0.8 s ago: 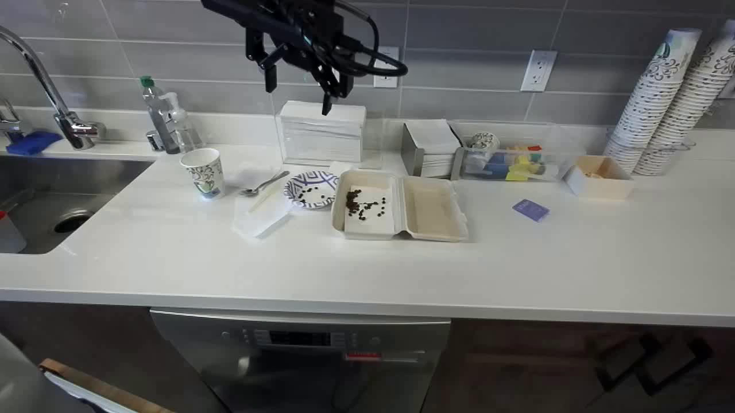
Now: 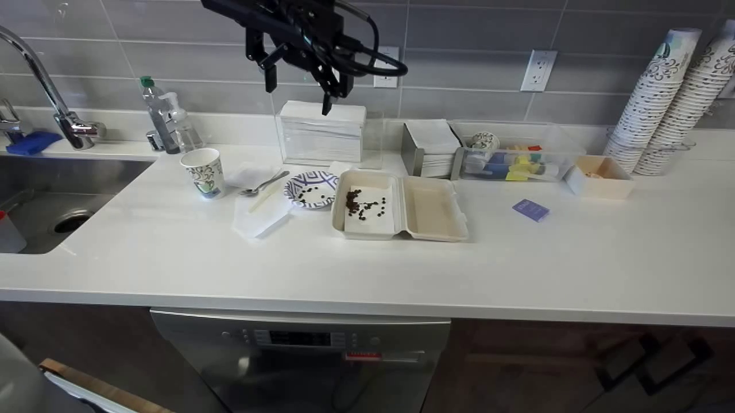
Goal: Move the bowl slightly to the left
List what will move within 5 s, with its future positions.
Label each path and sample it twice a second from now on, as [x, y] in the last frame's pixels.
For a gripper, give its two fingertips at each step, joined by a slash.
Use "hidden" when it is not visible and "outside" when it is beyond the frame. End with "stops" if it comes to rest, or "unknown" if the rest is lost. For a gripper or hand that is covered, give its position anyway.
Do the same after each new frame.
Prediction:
gripper: [326, 113]/[275, 93] [334, 117]/[291, 97] [336, 125]/[300, 108] [319, 137]/[288, 123] [311, 156]/[283, 148] [309, 160]/[283, 153] [308, 168]/[283, 159] [309, 182]/[286, 173] [305, 187]/[288, 181] [301, 185]/[294, 183] [297, 177]/[294, 176]

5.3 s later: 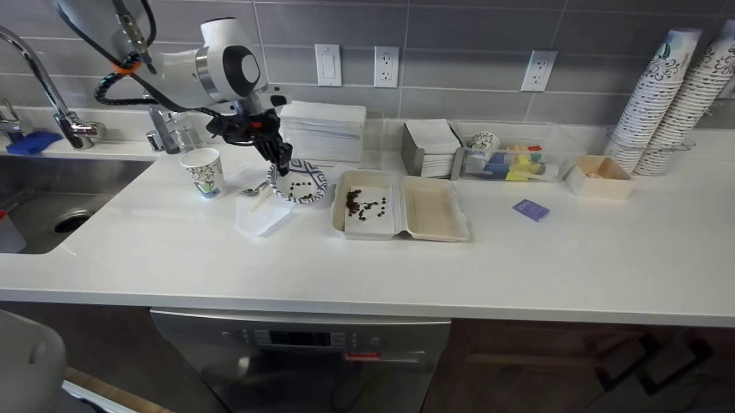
blue and white patterned paper bowl: [297, 181] [279, 187] [270, 196] [261, 196] [240, 200] [221, 207] [212, 216] [213, 223] stops
gripper: [285, 174]/[284, 174] [269, 180]/[269, 180] [264, 190]/[264, 190] [255, 189]/[255, 189] [229, 196]/[228, 196] [209, 202]/[208, 202] [197, 215]/[196, 215] [200, 219]/[197, 219] [201, 208]/[180, 209] [186, 169]/[148, 165] [190, 143]/[149, 136]

